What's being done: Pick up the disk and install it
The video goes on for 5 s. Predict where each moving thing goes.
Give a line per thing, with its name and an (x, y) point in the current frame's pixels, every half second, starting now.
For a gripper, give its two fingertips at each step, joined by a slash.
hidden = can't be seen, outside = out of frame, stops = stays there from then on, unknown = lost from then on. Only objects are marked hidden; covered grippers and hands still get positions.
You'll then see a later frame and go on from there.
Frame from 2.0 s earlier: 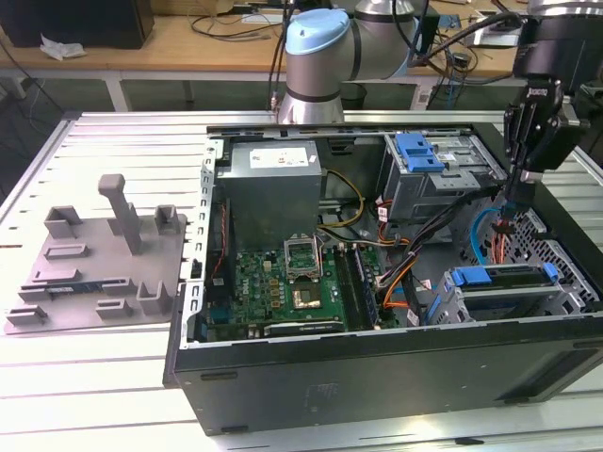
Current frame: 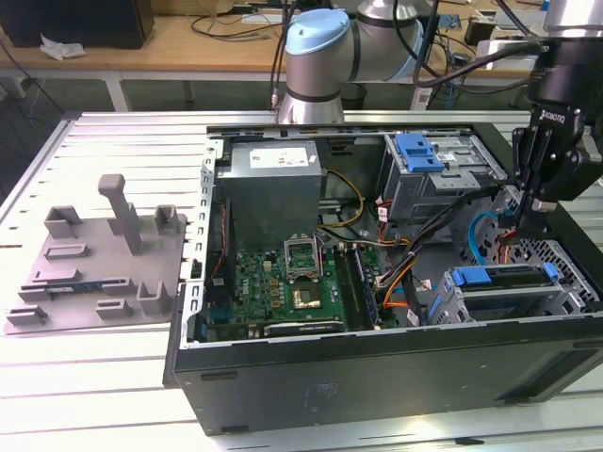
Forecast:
black SATA power connector: (512, 238) (512, 241) (513, 244) (513, 247) (514, 250) (515, 252) (515, 256) (514, 259) stops
gripper: (526, 226)/(529, 229) (527, 233)/(530, 236) (523, 237)/(526, 240) (521, 239)/(524, 243) (522, 243)/(525, 247) (524, 245)/(527, 249) (525, 249)/(528, 253) (524, 254)/(528, 259) stops

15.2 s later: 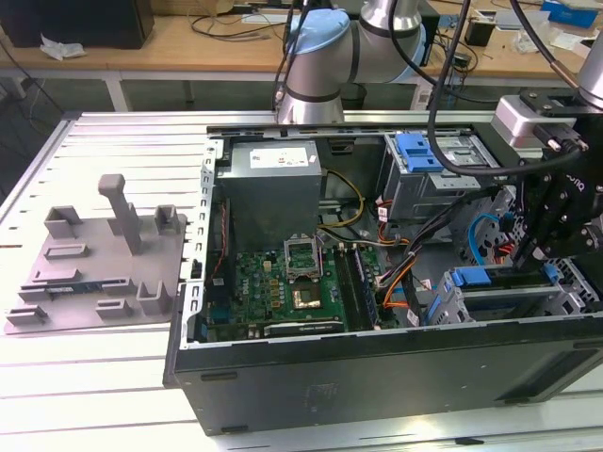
gripper: (522, 262)/(525, 266) (522, 262)/(525, 267) (523, 260)/(526, 265) (528, 252)/(531, 257) stops

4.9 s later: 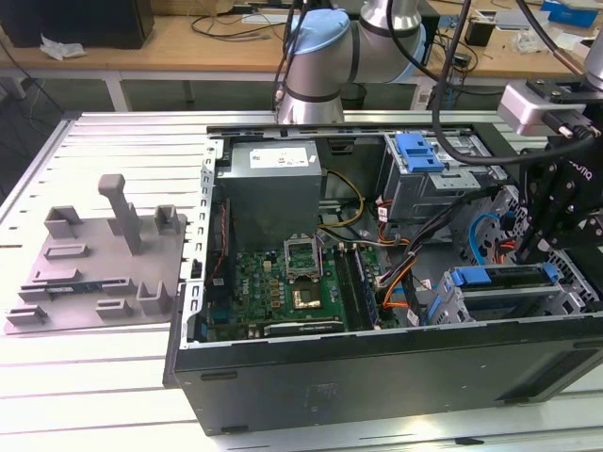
gripper: (527, 253)/(530, 258) (526, 254)/(530, 259) (526, 255)/(529, 260) (525, 256)/(528, 261) (524, 257)/(528, 262) (523, 258)/(527, 263) (523, 259)/(526, 264) (522, 260)/(525, 265) stops

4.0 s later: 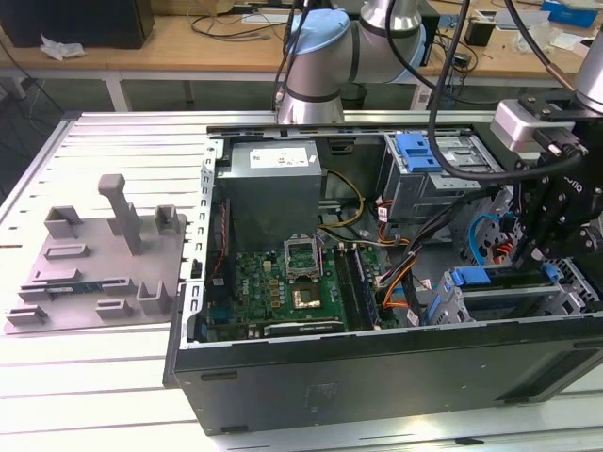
gripper: (521, 261)/(524, 266) (520, 262)/(523, 267) (519, 263)/(523, 268) (524, 249)/(534, 263) (532, 241)/(543, 256) (532, 241)/(543, 255) (532, 241)/(543, 256) (532, 241)/(543, 256) (523, 225)/(534, 238) (520, 218)/(531, 229) (518, 215)/(529, 225)

